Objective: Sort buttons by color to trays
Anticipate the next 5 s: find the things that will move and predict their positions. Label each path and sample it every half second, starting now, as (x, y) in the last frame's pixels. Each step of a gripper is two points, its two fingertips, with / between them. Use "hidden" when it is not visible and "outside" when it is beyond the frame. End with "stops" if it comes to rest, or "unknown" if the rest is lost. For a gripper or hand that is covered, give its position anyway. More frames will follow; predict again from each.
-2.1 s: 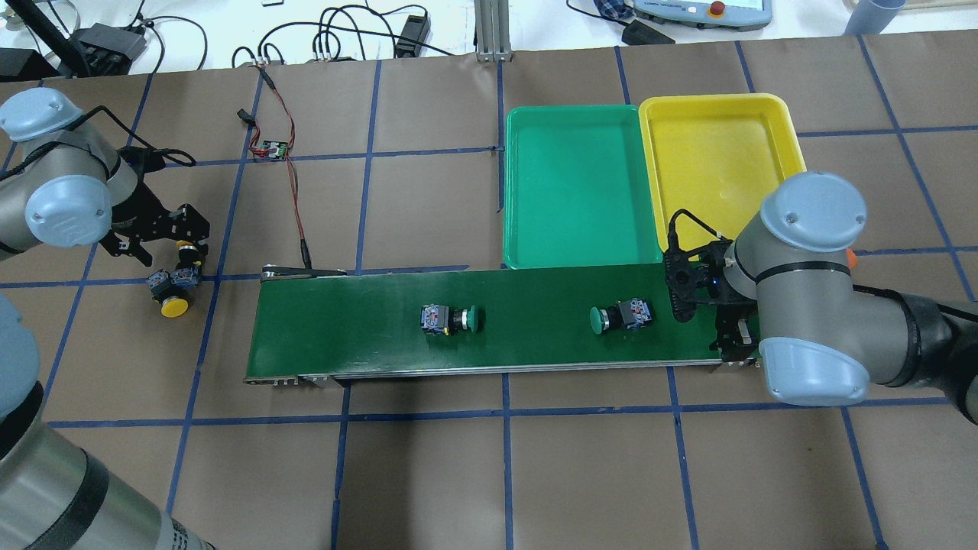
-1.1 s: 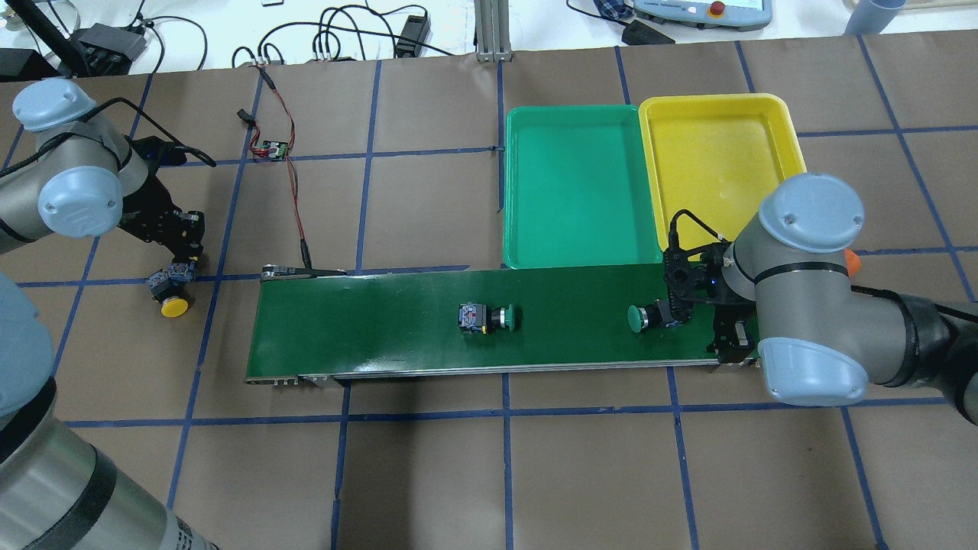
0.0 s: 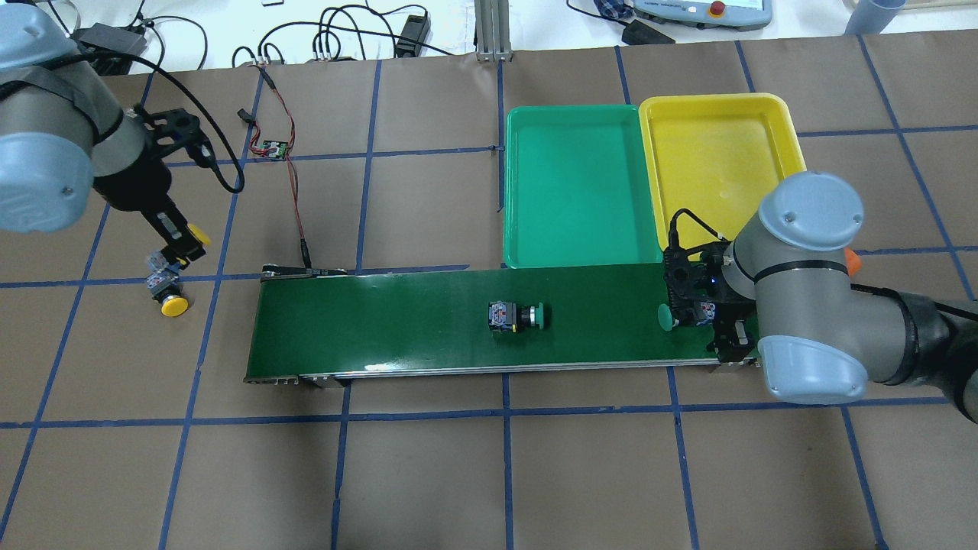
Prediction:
green push button: (689, 315) (706, 316) (686, 274) (662, 227) (632, 197) (593, 194) (572, 192) stops
green push button: (516, 316) (534, 316) (549, 315) (564, 314) (579, 313) (595, 313) (609, 313) (623, 312) (636, 312) (653, 311) (672, 309)
yellow push button: (180, 249) (296, 286) (323, 301) (340, 312) (355, 319) (369, 317) (381, 316) (396, 316) (408, 316) (424, 315) (444, 314)
robot's left gripper: (214, 257)/(222, 272) (314, 285)/(315, 304) (347, 297)/(344, 316) (357, 311)/(354, 331) (353, 264)/(347, 318) (267, 233)/(264, 288) (164, 231)/(151, 286) (155, 235)/(141, 285) (170, 248)/(157, 297) (165, 243)/(151, 292) (175, 258)/(159, 307)
robot's right gripper: (712, 345)/(704, 288) (711, 342)/(704, 292) (710, 322)/(706, 297) (700, 257)/(698, 233) (618, 195)/(615, 173) (574, 187)/(573, 165) (579, 194)/(577, 148) (622, 206)/(620, 157) (713, 262)/(702, 209) (735, 322)/(722, 267) (726, 345)/(714, 291)

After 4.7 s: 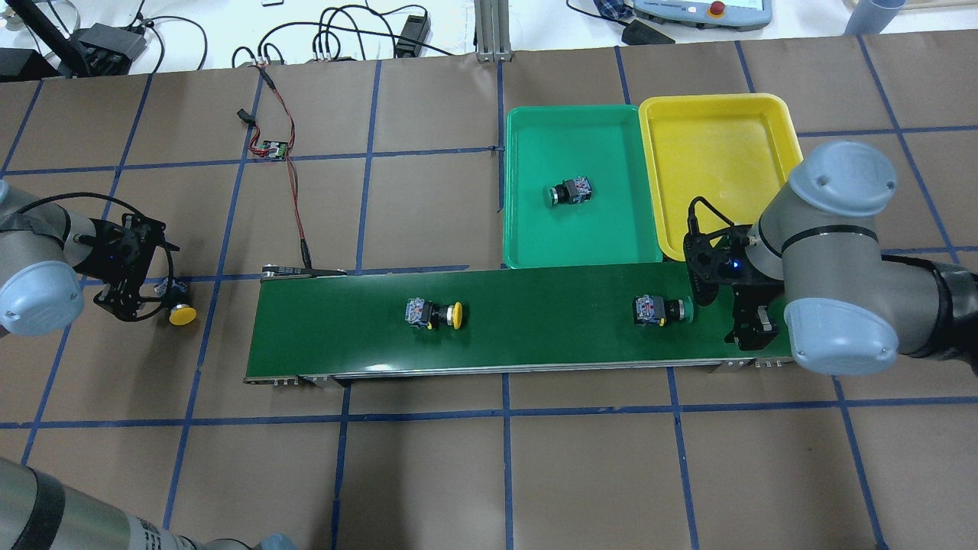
green push button: (663, 310) (678, 309) (693, 309) (710, 309) (698, 294) (646, 243) (600, 214) (583, 216) stops
yellow push button: (434, 315) (451, 313) (465, 313) (479, 312) (495, 311) (510, 311) (524, 310) (540, 309) (556, 309) (571, 308) (585, 307)
yellow push button: (177, 302) (174, 305) (177, 302) (179, 302) (179, 302) (180, 302) (182, 301) (184, 292) (176, 283) (172, 275) (234, 275)
robot's left gripper: (174, 252)/(158, 301) (172, 255)/(155, 304) (169, 256)/(152, 306) (180, 274)/(162, 325) (177, 279)/(160, 329) (184, 275)/(167, 325) (194, 277)/(181, 318) (196, 281)/(189, 305) (190, 271)/(184, 295) (174, 263)/(169, 290) (257, 263)/(254, 290)
robot's right gripper: (730, 335)/(718, 282) (724, 344)/(714, 290) (723, 345)/(713, 290) (722, 344)/(713, 292) (717, 326)/(714, 301) (678, 259)/(677, 235) (593, 225)/(592, 203) (594, 227)/(593, 188) (647, 235)/(642, 183) (710, 296)/(701, 238) (712, 332)/(704, 274)

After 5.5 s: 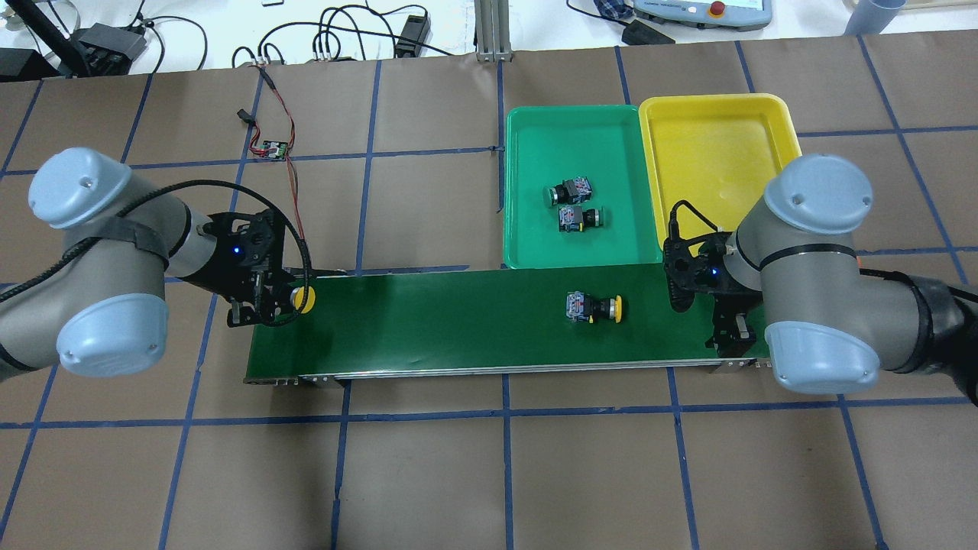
yellow push button: (594, 307) (614, 307) (629, 307) (645, 306) (659, 305) (674, 304) (688, 306) (702, 307) (709, 252) (714, 183) (719, 196)
yellow push button: (286, 296) (304, 319) (316, 328) (329, 328) (342, 327) (356, 327) (371, 326) (385, 326) (400, 325) (414, 324) (429, 324)
robot's left gripper: (296, 293)/(294, 320) (301, 307)/(303, 334) (300, 297)/(304, 346) (275, 254)/(291, 309) (247, 212)/(290, 249) (241, 210)/(303, 223) (206, 196)/(279, 200) (183, 209)/(263, 208) (181, 207)/(261, 206) (180, 209)/(263, 203) (176, 195)/(259, 188)
robot's right gripper: (709, 344)/(700, 287) (709, 349)/(700, 291) (709, 349)/(701, 292) (709, 349)/(701, 291) (709, 348)/(701, 291) (709, 347)/(701, 289) (709, 346)/(701, 289) (706, 342)/(699, 291) (705, 303)/(703, 279) (717, 198)/(715, 175) (732, 177)/(731, 152)

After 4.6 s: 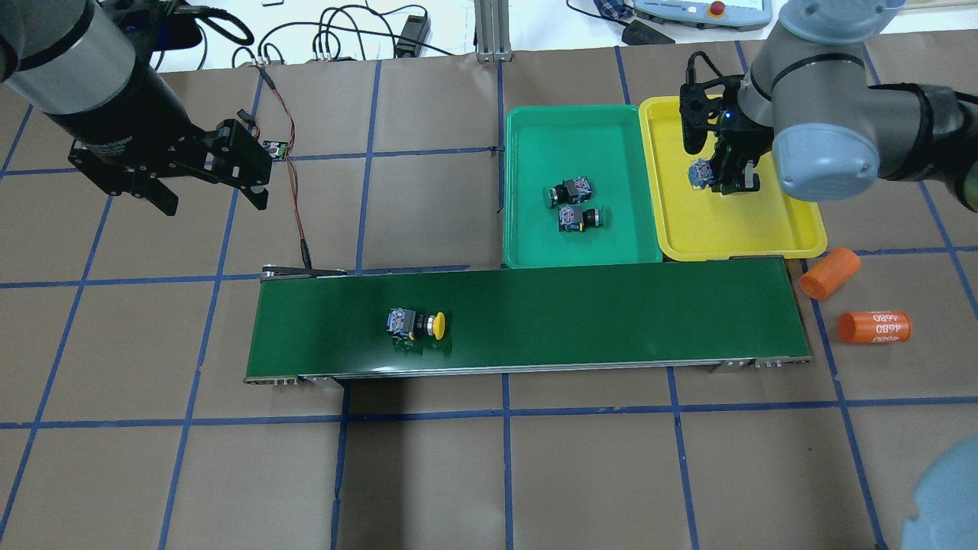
yellow push button: (715, 174) (719, 199) (722, 204) (724, 206) (724, 206) hidden (724, 206) stops
yellow push button: (416, 324) (431, 324) (444, 323) (457, 322) (473, 322) (492, 321) (507, 320) (522, 320) (533, 319) (550, 318) (566, 318)
robot's left gripper: (180, 209)/(263, 203) (174, 191)/(257, 184) (201, 182)/(281, 176) (220, 189)/(300, 184) (219, 197)/(299, 193) stops
robot's right gripper: (719, 191)/(717, 168) (733, 178)/(731, 150) (735, 188)/(731, 138) (716, 225)/(709, 172) (717, 295)/(704, 237) (707, 316)/(694, 260) (700, 327)/(688, 273) (700, 334)/(688, 278) stops

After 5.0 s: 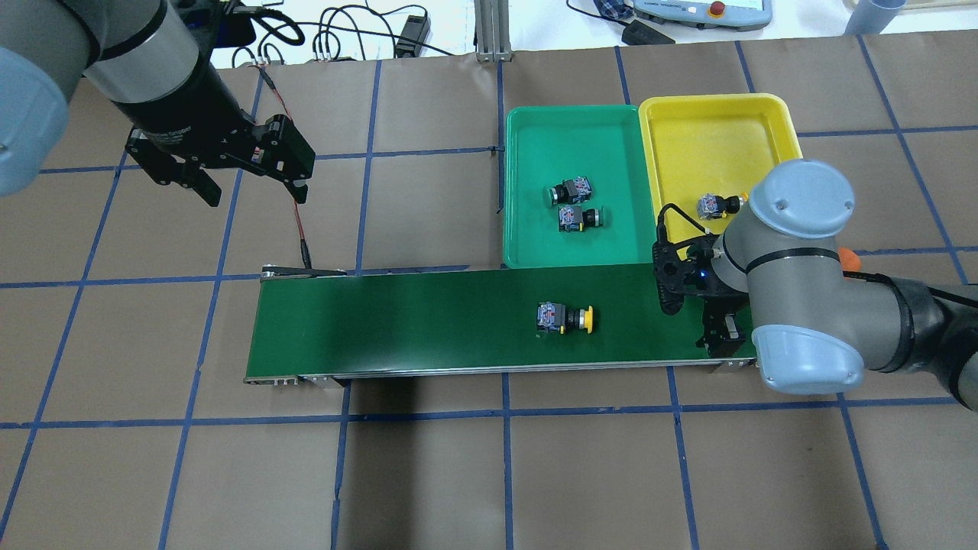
yellow push button: (565, 318) (577, 318) (594, 316) (609, 316) (624, 316) (639, 315) (653, 314) (666, 313) (679, 313) (692, 312) (703, 311)

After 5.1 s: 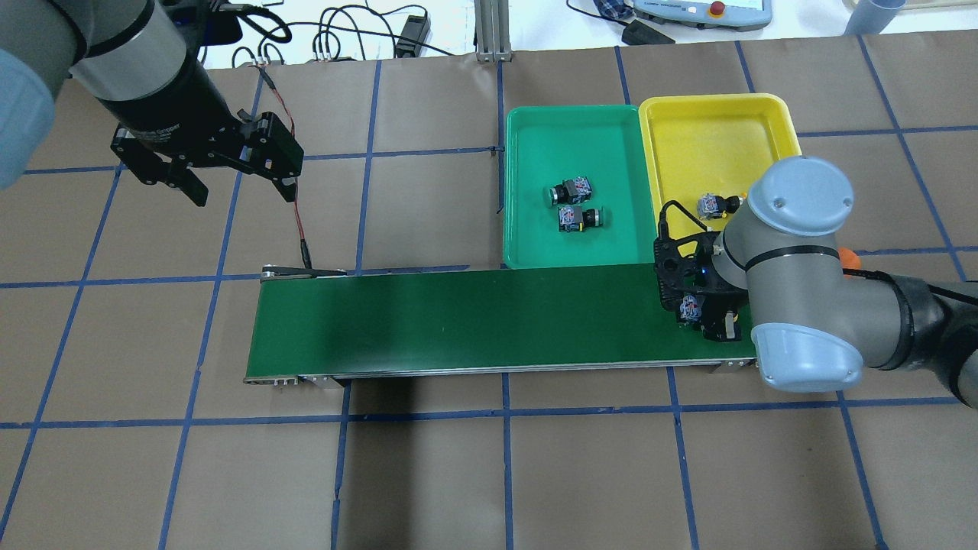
yellow push button: (706, 310) (713, 238) (720, 165) (718, 152) (712, 165) stops
robot's right gripper: (699, 324)/(695, 297) (706, 245)/(703, 219) (717, 167)/(714, 144) (715, 163)/(712, 142) (724, 173)/(716, 127) (731, 162)/(729, 105) (720, 179)/(743, 114) (717, 191)/(770, 135) (709, 173)/(788, 141) (706, 163)/(797, 154) (707, 161)/(797, 154)

